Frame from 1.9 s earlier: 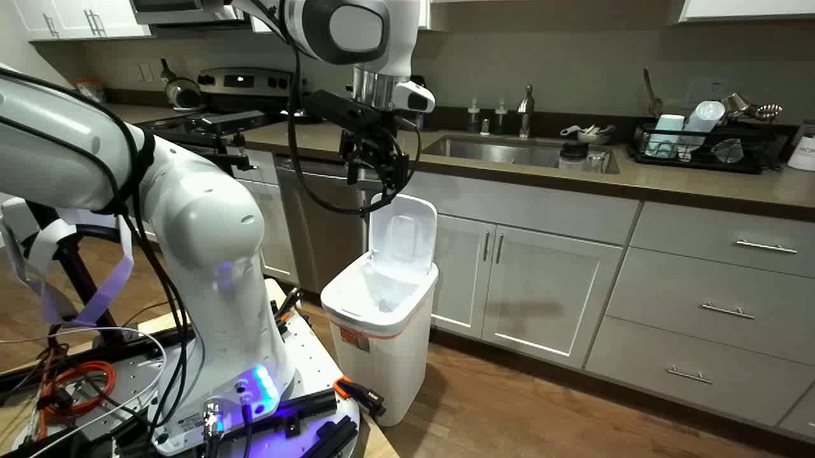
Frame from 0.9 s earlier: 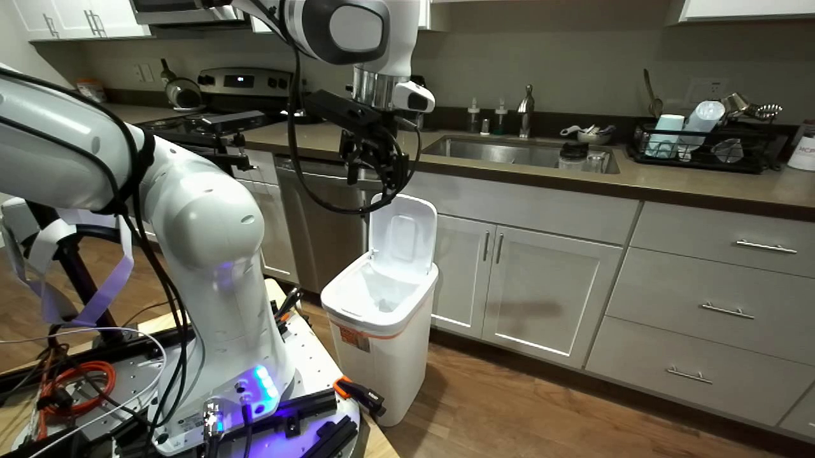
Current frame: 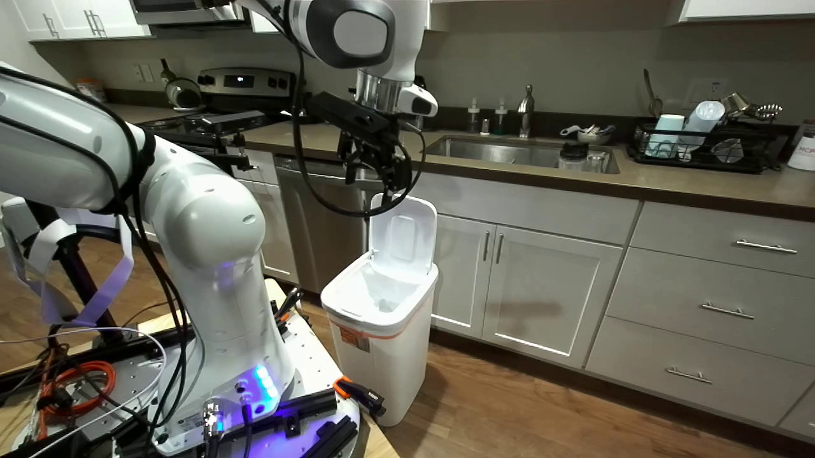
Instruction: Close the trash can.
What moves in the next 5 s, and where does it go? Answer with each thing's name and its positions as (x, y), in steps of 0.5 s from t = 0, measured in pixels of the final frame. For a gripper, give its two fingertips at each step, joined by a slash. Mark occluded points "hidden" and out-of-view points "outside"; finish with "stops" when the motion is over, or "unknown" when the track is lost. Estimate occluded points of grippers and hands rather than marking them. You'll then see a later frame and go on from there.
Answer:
gripper: (385, 205)/(352, 185) (383, 206)/(349, 185) (383, 206)/(349, 186) (399, 197)/(365, 179) (406, 194)/(371, 177) (407, 192)/(372, 176) (408, 193)/(372, 178) (408, 193)/(372, 178) (407, 193)/(372, 178) (400, 211)/(368, 193) (401, 215)/(369, 197)

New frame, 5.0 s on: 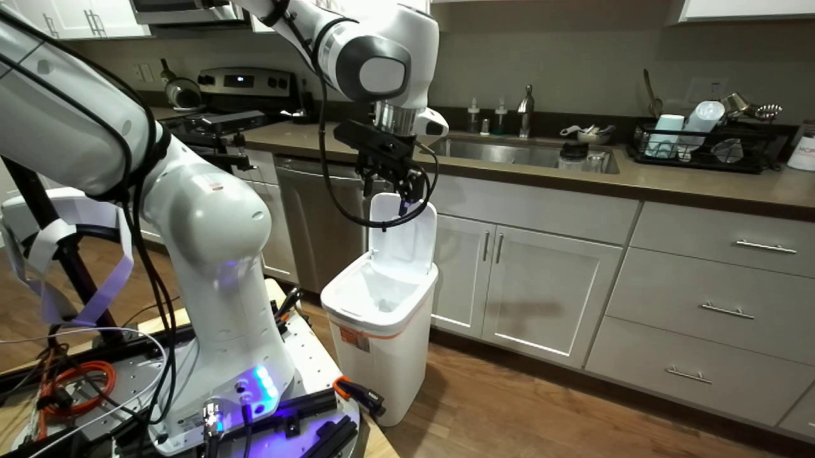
gripper: (401, 215)/(369, 197) (404, 206)/(373, 194) (409, 210)/(381, 201) (427, 218)/(401, 208) (422, 216)/(396, 207) (429, 211)/(404, 203) (436, 216)/(413, 207) (438, 193)/(415, 185) (438, 200)/(423, 195) (432, 208)/(430, 207) (421, 217)/(420, 216)

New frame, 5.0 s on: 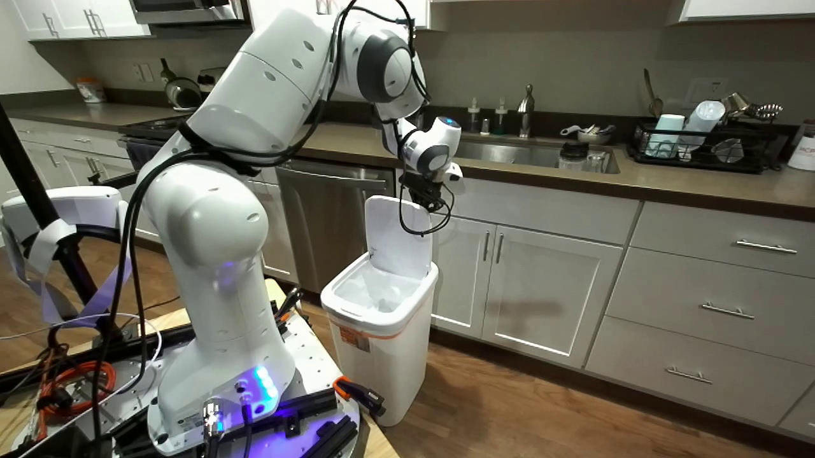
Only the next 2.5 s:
white trash can lid: (399, 237) (391, 242) (383, 252) (382, 265) (380, 278) (379, 285)
gripper: (421, 217)/(420, 216) (409, 232)/(407, 232) (393, 245)/(392, 244) (369, 276)/(368, 275) (361, 294)/(359, 294) (362, 291)/(360, 290)

